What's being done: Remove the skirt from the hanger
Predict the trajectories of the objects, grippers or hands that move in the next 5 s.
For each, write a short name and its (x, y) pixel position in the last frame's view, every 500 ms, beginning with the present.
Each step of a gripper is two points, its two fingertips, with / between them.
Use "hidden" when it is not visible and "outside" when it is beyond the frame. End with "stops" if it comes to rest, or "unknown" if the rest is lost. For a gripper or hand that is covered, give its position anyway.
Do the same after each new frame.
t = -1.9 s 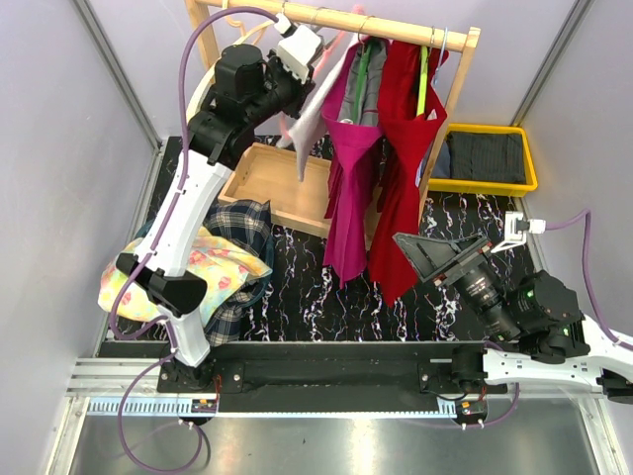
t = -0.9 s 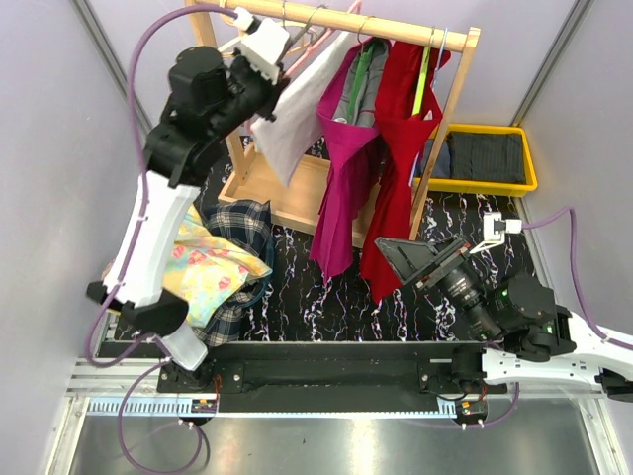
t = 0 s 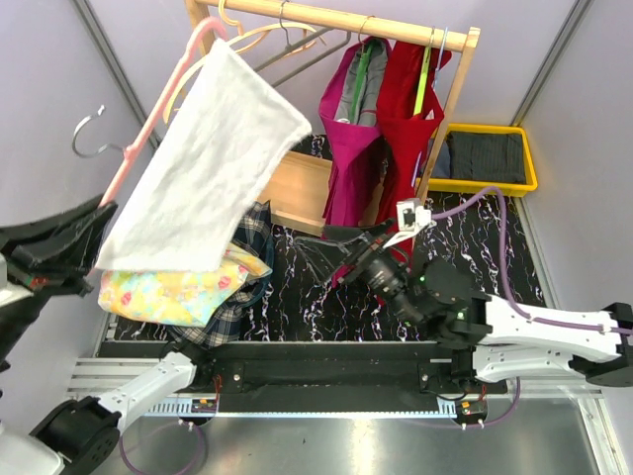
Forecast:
white cloth skirt: (201, 170) (206, 201) (202, 201) (215, 217) (244, 263) (275, 320) (221, 297) (160, 250) (181, 265) (185, 265) (187, 264)
pink plastic hanger: (151, 148) (167, 172) (160, 177) (162, 176) (153, 161) (114, 139) (76, 124) hidden (14, 197) (105, 118) (183, 106)
robot's left gripper: (116, 194)/(117, 194) (139, 212)/(139, 213) (126, 218)/(127, 219) (138, 215)/(139, 216) (156, 198)/(158, 198) (127, 188)/(128, 188) outside outside outside (145, 140)/(146, 140) (234, 137)/(234, 137)
robot's right gripper: (298, 236)/(324, 225) (268, 191)/(287, 184) (237, 206)/(255, 203) (253, 195)/(253, 195) (269, 244)/(269, 244) (291, 263)/(291, 263) (166, 241)/(166, 241) (152, 199)/(152, 199) (218, 278)/(218, 278) (224, 291)/(252, 271) (265, 257)/(295, 231)

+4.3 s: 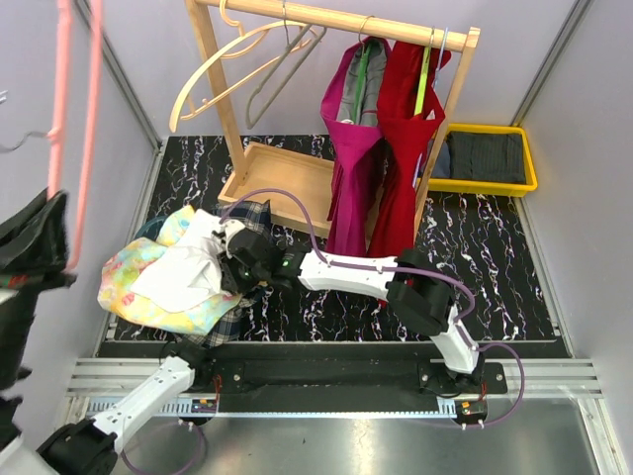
pink plastic hanger: (71, 124) (149, 112) (226, 100) (259, 91) (278, 84) (296, 77) (305, 72) (313, 68) (321, 70) (324, 70) (327, 70)
robot's left gripper: (65, 185)/(67, 185) (228, 121)/(229, 122) (218, 137)/(218, 138) (268, 124)/(269, 124) (271, 100)/(272, 100) (292, 84)/(293, 85) (302, 73)/(303, 73) (305, 74)/(306, 75) (274, 76)/(313, 99) (259, 64)/(309, 96) (347, 98)/(384, 127)
robot's right gripper: (224, 288)/(232, 283) (232, 275)/(264, 247) (221, 288)/(253, 260) (304, 277)/(327, 244) (304, 285)/(329, 254) (315, 288)/(337, 258) (319, 291)/(339, 261) (332, 284)/(349, 256) (332, 286)/(349, 257) (331, 284)/(349, 257) (334, 283)/(354, 256)

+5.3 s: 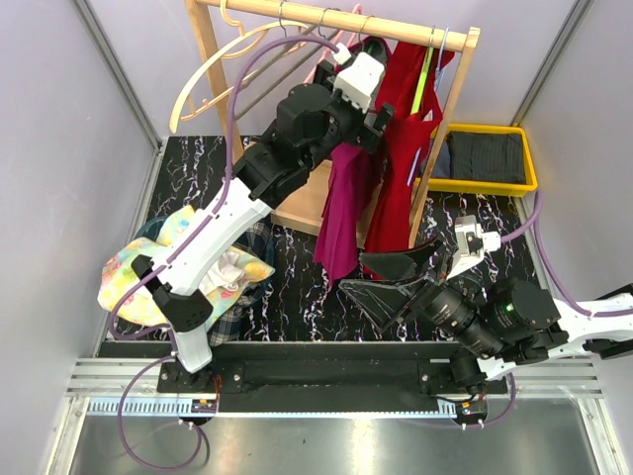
pink plastic hanger: (325, 69) (329, 69) (325, 64) (319, 68) (315, 70) (311, 71) (316, 73) stops
magenta pleated skirt: (350, 158) (349, 158) (342, 151) (332, 148) (323, 155) (306, 166) (243, 215) (214, 259) (214, 263) (213, 255) (206, 254)
dark green hanger: hidden (356, 91) (356, 85) (351, 85) (337, 89) (311, 101) (226, 161) (198, 213) (197, 220) (191, 212) (188, 207)
robot's left gripper: (345, 90)/(383, 116) (326, 76)/(365, 97) (350, 100)/(351, 100) (343, 98)/(343, 98) (343, 84)/(344, 85) (301, 113)/(301, 114) (205, 189)/(206, 190) (170, 237)/(170, 238) (181, 239)/(181, 240) (178, 228)/(178, 229) (164, 224)/(164, 224)
robot's right gripper: (340, 281)/(358, 256) (338, 283)/(357, 257) (336, 282)/(357, 257) (337, 281)/(359, 256) (334, 282)/(357, 257) (333, 280)/(359, 253) (330, 252)/(366, 225) (265, 210)/(318, 173) (200, 251)/(241, 208) (218, 216)/(251, 192) (282, 197)/(312, 167)

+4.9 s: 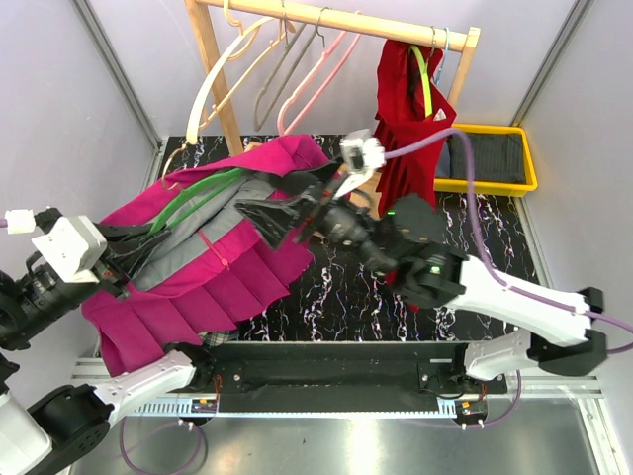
magenta pleated skirt: (206, 252) (207, 256) (206, 255) (207, 255) (220, 242) (233, 227) (246, 212) (245, 223) (285, 181) (271, 225) (247, 223)
dark green hanger: (188, 206) (188, 209) (187, 210) (191, 210) (198, 207) (205, 204) (212, 200) (208, 207) (211, 188) (181, 221) (151, 220)
robot's left gripper: (172, 224)/(172, 225) (160, 235)/(160, 235) (168, 230)/(169, 230) (171, 229)/(172, 230) (170, 228)/(171, 228) (185, 226)/(186, 227) (208, 218)/(209, 218) (211, 216)/(211, 217) (228, 177)/(228, 178) (194, 204)/(194, 205) (125, 222)/(125, 223)
robot's right gripper: (239, 200)/(269, 174) (339, 168)/(368, 141) (234, 205)/(273, 175) (261, 177)/(295, 154) (273, 163)/(274, 163) (243, 120)/(243, 120) (230, 128)/(230, 128) (214, 150)/(214, 150) (199, 136)/(199, 136) (243, 156)/(243, 156) (251, 162)/(251, 162)

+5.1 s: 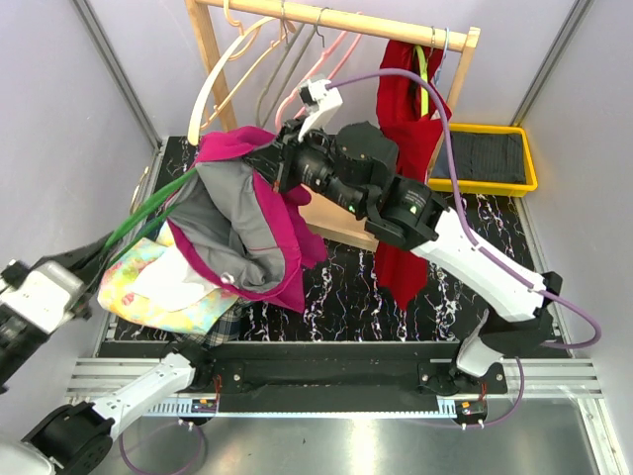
magenta pleated skirt: (243, 220) (289, 210) (290, 223) (203, 236) (191, 245) (200, 266) (204, 274) stops
dark green hanger: (146, 218) (183, 269) (32, 229) (1, 297) (0, 304) (15, 191) (90, 147) (185, 139) (271, 139) (306, 134) (335, 113)
robot's left gripper: (123, 235)/(124, 235) (157, 291)/(158, 292) (14, 218)/(15, 218) outside outside outside (167, 101)/(168, 101) (225, 129)/(226, 130) (264, 143)/(265, 143) (305, 131)/(306, 131) (334, 109)/(334, 109)
robot's right gripper: (248, 154)/(248, 154) (272, 113)/(272, 113) (253, 159)/(253, 159) (142, 121)/(142, 121) (123, 144)/(123, 144) (214, 260)/(222, 251) (237, 275)/(264, 256) (258, 248)/(293, 228) (310, 251)/(342, 230) (357, 237)/(383, 220) (372, 240)/(394, 225)

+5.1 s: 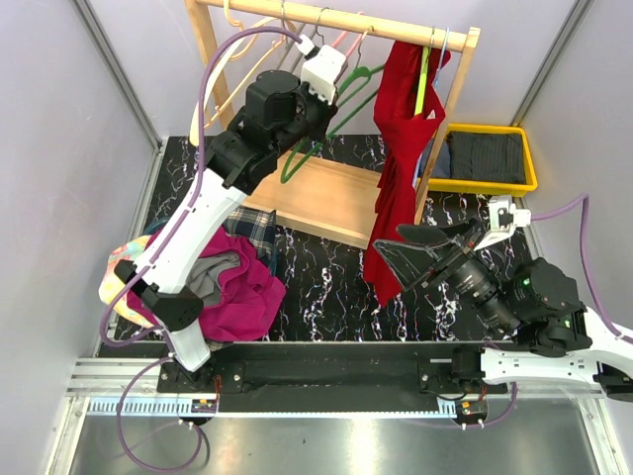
dark green hanger: (338, 111) (343, 86) (352, 85) (350, 93) (355, 99) (359, 101) (361, 101) (364, 101) (361, 101) stops
red skirt: (403, 163) (402, 163) (400, 163) (399, 163) (397, 161) (397, 157) (400, 152) (403, 147) (399, 153) stops
robot's left gripper: (334, 107)/(335, 107) (338, 83)/(338, 84) (342, 89)/(342, 89) (310, 90)/(347, 114) (292, 40)/(342, 70) (390, 71)/(426, 101) (394, 79)/(429, 109) (397, 108)/(413, 124) (393, 103)/(412, 121) (396, 103)/(397, 104) (393, 101)/(396, 104)
robot's right gripper: (373, 241)/(395, 226) (370, 247)/(391, 233) (370, 249)/(390, 235) (376, 245)/(395, 229) (376, 246)/(396, 230) (370, 254)/(392, 239) (385, 251)/(404, 237) stops

